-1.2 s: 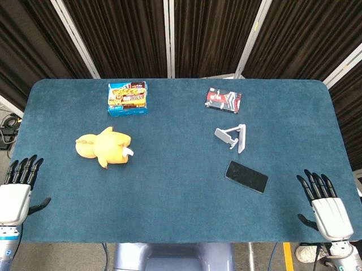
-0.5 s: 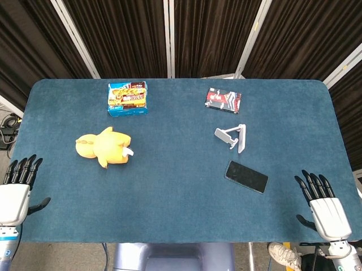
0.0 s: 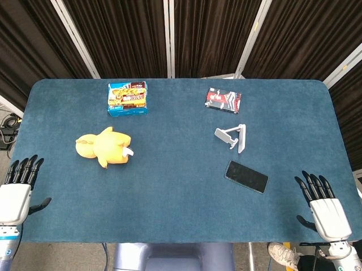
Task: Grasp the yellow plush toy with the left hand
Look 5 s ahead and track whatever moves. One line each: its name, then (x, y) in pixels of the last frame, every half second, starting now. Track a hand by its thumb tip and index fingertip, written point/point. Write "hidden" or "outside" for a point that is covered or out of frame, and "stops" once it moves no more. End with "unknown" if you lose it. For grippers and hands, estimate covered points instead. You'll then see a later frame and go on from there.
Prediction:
left robot hand: (51, 198)/(44, 159) (59, 181)/(66, 151) (78, 162)/(89, 135) (90, 156)/(100, 131) (98, 155)/(108, 132) (106, 161)/(117, 137) (110, 164)/(122, 140) (100, 163)/(110, 139) (93, 162)/(102, 138) (99, 165)/(109, 140) (104, 167)/(115, 143)
right robot hand: (297, 216)/(295, 177) (298, 215)/(297, 176) (300, 215)/(299, 175) (301, 213)/(301, 174) (302, 212)/(303, 172) (301, 213)/(302, 173) stops

